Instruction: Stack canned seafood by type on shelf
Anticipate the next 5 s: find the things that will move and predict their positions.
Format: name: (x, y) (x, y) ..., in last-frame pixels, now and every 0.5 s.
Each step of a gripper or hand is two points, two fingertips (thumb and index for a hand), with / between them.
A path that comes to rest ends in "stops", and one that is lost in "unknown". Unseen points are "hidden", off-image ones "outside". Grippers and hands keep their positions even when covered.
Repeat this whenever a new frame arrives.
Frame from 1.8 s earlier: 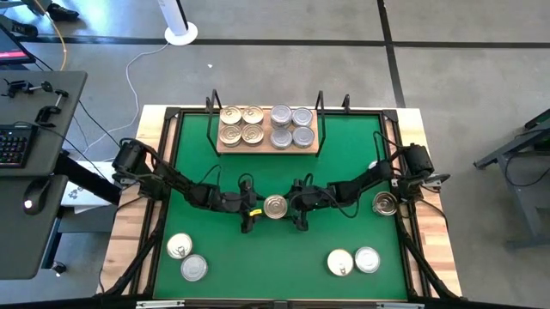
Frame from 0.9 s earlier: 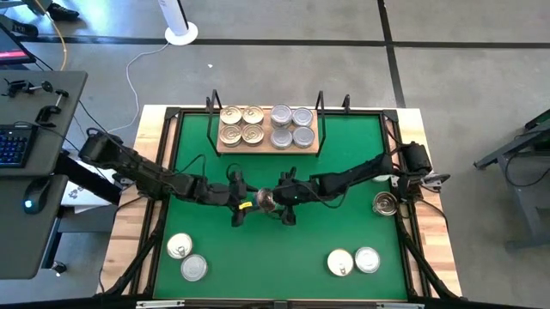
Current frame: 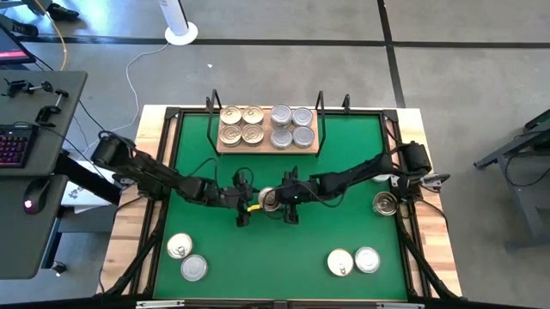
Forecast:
gold-lidded can: (269, 198) (265, 187) (258, 152) (255, 131) (252, 131) (252, 130) (254, 129) (256, 129) (256, 127) (255, 117) (255, 111)
hand on the right: outside outside outside outside outside outside outside outside (290, 307)/(288, 302) (287, 307)/(283, 300) (291, 306)/(283, 290)
robot's left gripper: (261, 193)/(263, 209) (257, 182)/(259, 198) (248, 143)/(254, 159) (242, 116)/(249, 130) (241, 113)/(247, 127) (239, 119)/(245, 133) (237, 121)/(242, 135) (243, 122)/(247, 137) (248, 123)/(251, 138) (246, 116)/(250, 131) (246, 105)/(251, 119)
robot's right gripper: (273, 208)/(274, 191) (270, 196)/(270, 178) (260, 155)/(261, 136) (262, 129)/(265, 113) (263, 127)/(266, 111) (261, 138)/(263, 121) (266, 136)/(267, 120) (265, 138)/(267, 122) (264, 137)/(265, 123) (257, 125)/(258, 114) (255, 115)/(258, 105)

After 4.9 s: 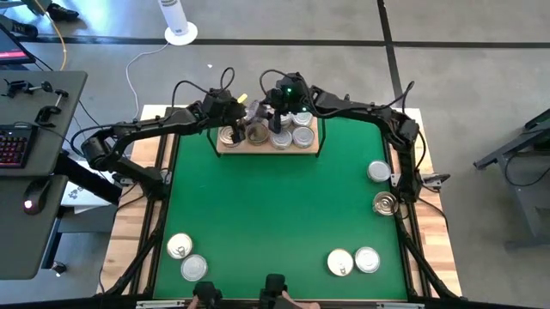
hand on the left: (202, 307)/(196, 296) (204, 307)/(198, 293) outside (198, 306)/(192, 288) (201, 306)/(195, 283) (203, 304)/(200, 279) (204, 301)/(207, 274) (204, 304)/(209, 279) (207, 307)/(211, 285) (209, 307)/(213, 292) (209, 307)/(211, 296)
robot's left gripper: (246, 108)/(251, 122) (245, 105)/(250, 119) (244, 104)/(250, 119) (241, 97)/(248, 112) (244, 96)/(250, 112) (247, 93)/(252, 109) (252, 97)/(255, 112) (251, 102)/(253, 118) (252, 106)/(253, 123) (254, 113)/(254, 129) (253, 114)/(253, 123)
robot's right gripper: (257, 116)/(259, 105) (258, 116)/(261, 106) (260, 118)/(262, 108) (259, 119)/(262, 109) (261, 121)/(263, 111) (261, 122)/(263, 112) stops

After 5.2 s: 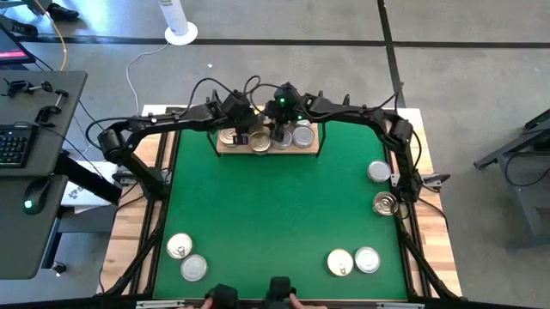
robot's left gripper: (251, 113)/(252, 121) (244, 103)/(245, 111) (246, 107)/(247, 116) (249, 107)/(248, 117) (251, 107)/(249, 116) (253, 114)/(251, 122) (250, 111)/(249, 120) (250, 105)/(249, 114) (251, 106)/(250, 116) (248, 107)/(248, 120) (246, 111)/(246, 125)
robot's right gripper: (264, 125)/(266, 115) (274, 136)/(275, 124) (283, 171)/(285, 158) (283, 185)/(285, 172) stops

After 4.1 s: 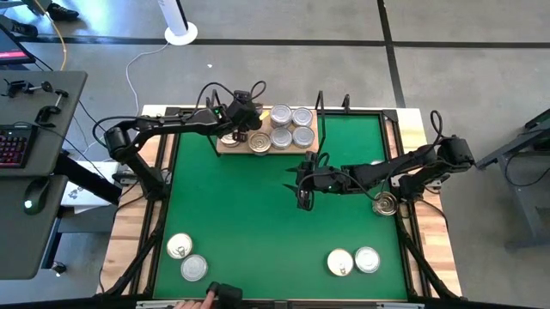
robot's left gripper: (250, 107)/(250, 116) (248, 107)/(247, 121) (246, 110)/(246, 124) (246, 106)/(247, 122) (239, 97)/(244, 113) (225, 122)/(234, 140) (229, 135)/(237, 154) (221, 154)/(229, 172) (218, 160)/(227, 176) (219, 167)/(227, 184) (210, 211)/(213, 228)
robot's right gripper: (283, 184)/(285, 171) (283, 184)/(285, 171) (283, 184)/(285, 171) (283, 185)/(285, 172) (272, 182)/(273, 170) (257, 160)/(257, 158) (246, 150)/(246, 149) (260, 144)/(260, 144) (256, 139)/(256, 139) (248, 138)/(248, 138) (270, 199)/(270, 199)

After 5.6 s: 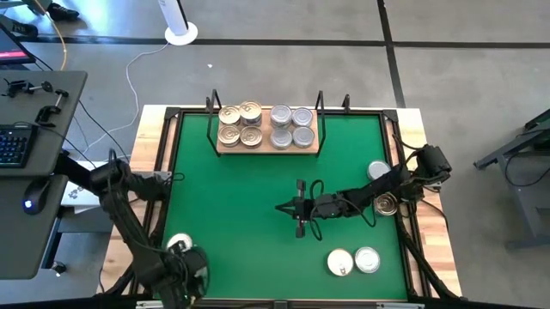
silver can: (193, 268) (217, 259) (246, 197) (246, 196) (247, 195) (251, 196) (256, 199) (257, 199) (254, 198) (254, 201) (264, 198)
robot's left gripper: (199, 265)/(204, 278) (212, 257)/(212, 257) (248, 219)/(248, 219) (230, 205)/(234, 211) (237, 195)/(243, 210) (244, 193)/(249, 208) (238, 205)/(242, 220) (242, 199)/(246, 213) (245, 195)/(249, 210) (246, 197)/(248, 208) (242, 203)/(244, 213)
robot's right gripper: (275, 208)/(275, 208) (275, 209)/(275, 209) (282, 210)/(282, 210) (269, 209)/(269, 194) (254, 206)/(251, 187) (254, 209)/(250, 191) (261, 212)/(260, 195) (269, 210)/(269, 193) (258, 212)/(255, 191) (256, 214)/(252, 196) (269, 212)/(268, 194)

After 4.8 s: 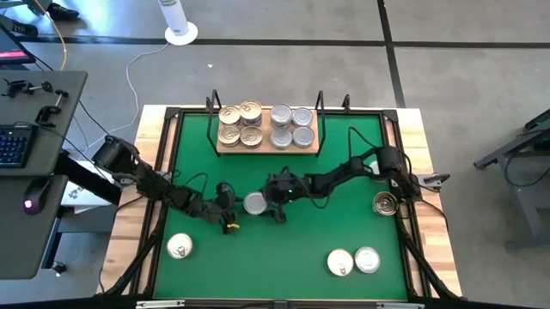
silver can: (255, 203) (278, 191) (285, 123) (299, 113) stops
robot's right gripper: (259, 215)/(256, 196) (277, 201)/(279, 181) (293, 133)/(302, 115) (298, 116)/(308, 99) (297, 120)/(307, 103) (296, 120)/(307, 103) (297, 122)/(308, 106) stops

